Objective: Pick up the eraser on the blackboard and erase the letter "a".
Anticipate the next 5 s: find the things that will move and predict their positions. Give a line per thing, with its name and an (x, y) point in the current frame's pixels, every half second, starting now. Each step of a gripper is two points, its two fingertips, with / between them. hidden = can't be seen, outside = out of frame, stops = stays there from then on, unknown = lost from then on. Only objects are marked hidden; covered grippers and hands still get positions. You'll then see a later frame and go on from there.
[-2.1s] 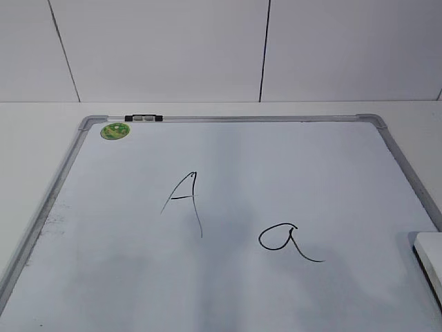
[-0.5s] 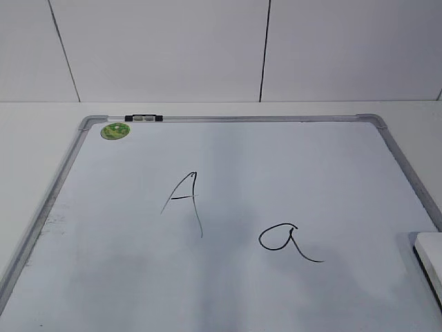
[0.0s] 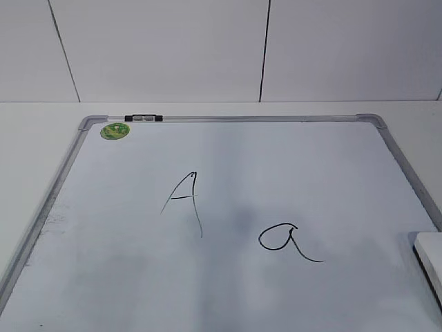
right gripper: outside outside outside outside outside outside outside (439, 275)/(441, 270) (431, 275)/(441, 270) (428, 288)/(441, 281) (430, 287)/(441, 279)

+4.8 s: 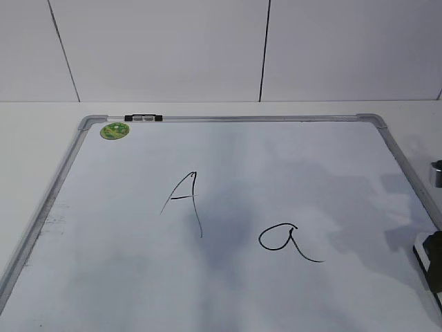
white board eraser: (441, 273) (441, 271) (441, 257) (441, 231) (441, 217) stops
right gripper: (430, 288)/(441, 280) (429, 285)/(441, 277) (430, 270)/(441, 262) (436, 246)/(441, 236) (441, 234)/(441, 221) (440, 234)/(441, 221) (439, 234)/(441, 221) (437, 233)/(441, 220) stops

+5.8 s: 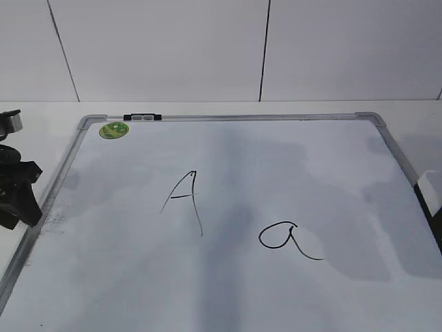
white board eraser: (441, 217) (441, 217) (441, 215) (439, 219) (419, 240) (371, 235) (331, 231) (313, 230) (265, 237) (261, 241) (297, 225)
left gripper: (36, 223)/(14, 227) (38, 233)/(19, 236) (37, 234)/(22, 237) stops
right gripper: (436, 232)/(441, 219) (436, 232)/(441, 219) (433, 230)/(441, 218) (426, 231)/(441, 220) (397, 242)/(441, 231) (350, 241)/(398, 226) (312, 239)/(357, 220) (293, 237)/(337, 216) (247, 249)/(287, 223) (243, 254)/(283, 228) (278, 229)/(321, 209)

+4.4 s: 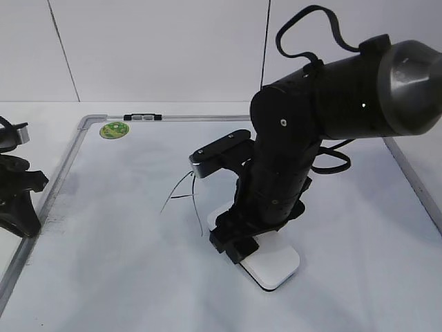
white board eraser: (253, 245) (290, 228) (325, 215) (370, 199) (414, 183) (436, 178) (415, 190) (409, 188) (405, 189) stops
left gripper: (35, 234)/(24, 236) (36, 234)/(25, 235) (37, 234)/(25, 235) (37, 234)/(26, 235) (37, 234)/(26, 235) (37, 234)/(26, 235) (37, 234)/(26, 235) (37, 234)/(26, 235) (37, 234)/(26, 235) (37, 234)/(26, 235) (39, 219)/(22, 221)
right gripper: (236, 259)/(276, 232) (271, 233)/(314, 212) (305, 218)/(348, 201) (348, 201)/(395, 185) (391, 184)/(439, 171) (413, 177)/(441, 170) (392, 191)/(441, 184) (386, 190)/(436, 183) (383, 188)/(432, 183) (391, 184)/(435, 181) (408, 190)/(441, 186)

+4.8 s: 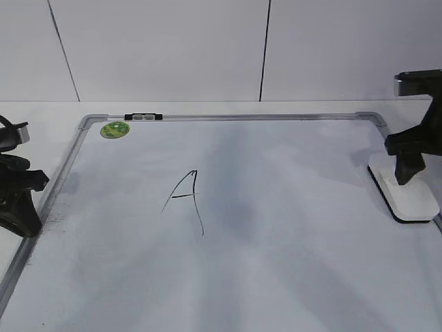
left gripper: (37, 234)/(26, 235) (42, 204)/(18, 207) (32, 171)/(2, 174) outside outside outside outside outside outside outside outside
right gripper: (402, 183)/(441, 178) (415, 198)/(441, 194) (428, 201)/(441, 198) outside outside outside outside outside outside outside outside

